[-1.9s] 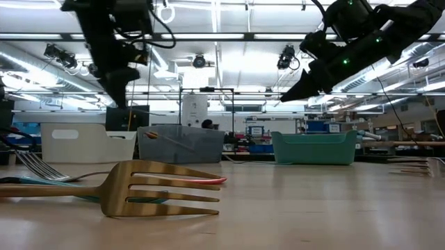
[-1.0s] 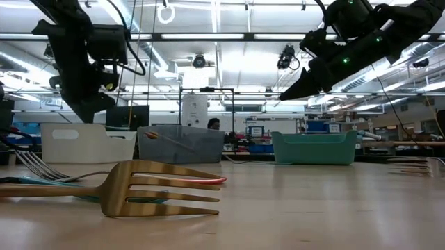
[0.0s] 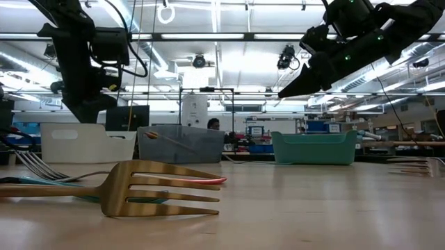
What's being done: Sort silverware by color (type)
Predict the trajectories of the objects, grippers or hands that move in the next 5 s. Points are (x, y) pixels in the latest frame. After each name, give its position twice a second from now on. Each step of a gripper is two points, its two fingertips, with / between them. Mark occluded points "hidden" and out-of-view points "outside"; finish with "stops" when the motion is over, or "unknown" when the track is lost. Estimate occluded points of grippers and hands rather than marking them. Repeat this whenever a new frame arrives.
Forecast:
fork with teal handle: (64, 188) (64, 188) (64, 188) (64, 188) (64, 188) (64, 188) (64, 188) (65, 189) (66, 189) (81, 162) (96, 136)
robot's left gripper: (88, 127)/(92, 130) (130, 100)/(132, 102) (137, 69)/(129, 61) (92, 115)/(75, 107) (53, 150)/(30, 146) (34, 162)/(12, 162) (37, 166)/(9, 170) (40, 185)/outside (22, 191)/(8, 195) (21, 191)/(15, 193) (68, 152)/(65, 152)

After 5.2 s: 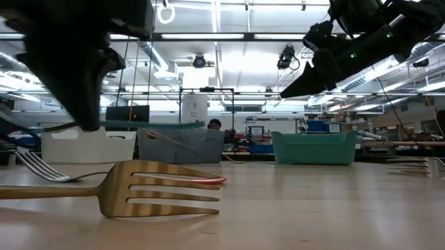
fork with teal handle: (102, 125) (125, 104) (136, 94) (126, 105) (118, 118) hidden hidden hidden hidden hidden hidden
robot's left gripper: (92, 129)/(89, 129) (129, 96)/(129, 96) (141, 94)/(141, 95) (127, 104)/(127, 105) (122, 119)/(123, 120) (105, 132)/(105, 133) (96, 130)/(97, 131) (93, 133)/(94, 134) (92, 133)/(95, 135) (95, 131)/(98, 132) (104, 123)/(107, 124)
robot's right gripper: (281, 95)/(282, 95) (277, 103)/(278, 103) (276, 101)/(277, 101) (276, 98)/(277, 98) (278, 101)/(279, 102) stops

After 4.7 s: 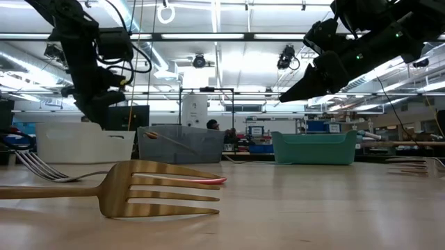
robot's left gripper: (100, 127)/(103, 128) (110, 120)/(113, 121) (114, 119)/(117, 119) (119, 117)/(122, 117) (156, 94)/(158, 93) (179, 65)/(181, 64) (192, 43)/(193, 42) (187, 55)/(187, 53) (189, 70)/(189, 67) (180, 90)/(180, 88) (170, 107)/(170, 105)

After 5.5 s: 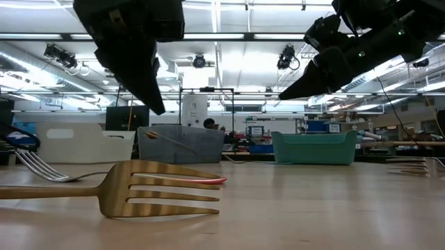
fork with red handle: (111, 174) (111, 174) (109, 174) (104, 174) (102, 174) (122, 169) (167, 158) (208, 145) (227, 127) (242, 114) (263, 92)
robot's left gripper: (161, 113)/(161, 112) (127, 131)/(121, 124) (118, 158)/(112, 158) (107, 183)/(102, 187) (109, 183)/(108, 184) (137, 172)/(137, 172) (171, 162)/(171, 162) (207, 150)/(207, 150) (231, 129)/(231, 129) (249, 115)/(249, 114) (276, 84)/(277, 82)
robot's right gripper: (280, 97)/(280, 97) (280, 97)/(280, 97) (277, 94)/(277, 93) (271, 86)/(272, 85) (272, 85)/(273, 84) (278, 83)/(280, 83) (285, 80)/(286, 80) (292, 95)/(293, 94) (293, 88)/(293, 85) (293, 82)/(292, 76) (292, 81)/(288, 73)

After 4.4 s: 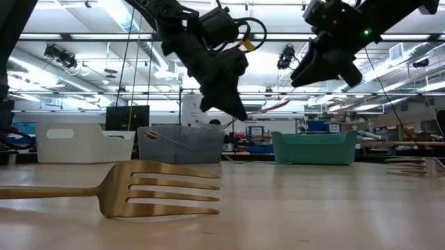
fork with red handle: (238, 118) (259, 96) (276, 78) (278, 77) (276, 76) (275, 76) (280, 84) (287, 95) (294, 106) (296, 117) (301, 117)
robot's left gripper: (245, 119)/(245, 118) (272, 90)/(273, 89) (279, 78)/(280, 76) (282, 76)/(283, 74) (281, 78)/(282, 76) (283, 77)/(287, 70) (274, 78)/(278, 74) (276, 63)/(279, 62) (264, 79)/(266, 81) (242, 108)/(243, 111) (222, 118)/(222, 124)
robot's right gripper: (293, 84)/(292, 79) (292, 80)/(288, 72) (286, 74)/(282, 64) (283, 78)/(280, 71) (282, 77)/(281, 75) (284, 76)/(284, 76) (291, 86)/(291, 86) (299, 96)/(299, 96) (298, 109)/(298, 109) (301, 117)/(301, 116) (307, 122)/(307, 122)

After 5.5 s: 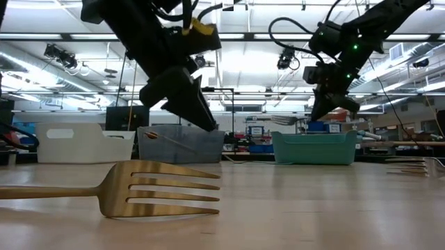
fork with red handle: (306, 118) (317, 136) hidden hidden hidden hidden hidden hidden hidden hidden hidden
robot's left gripper: (212, 123)/(212, 129) (215, 119)/(216, 125) (216, 119)/(216, 124) (216, 119)/(216, 125) (218, 127)/(215, 131) (214, 130)/(211, 134) (214, 130)/(212, 134) (219, 126)/(218, 129) (227, 123)/(229, 126) stops
robot's right gripper: (311, 119)/(311, 119) (318, 137)/(318, 137) (320, 154)/(319, 153) (318, 146)/(316, 143) (310, 126)/(309, 123) (298, 108)/(299, 108) (294, 102)/(297, 105) (316, 110)/(319, 115) (343, 122)/(347, 126) (363, 133)/(369, 137) (386, 134)/(394, 137)

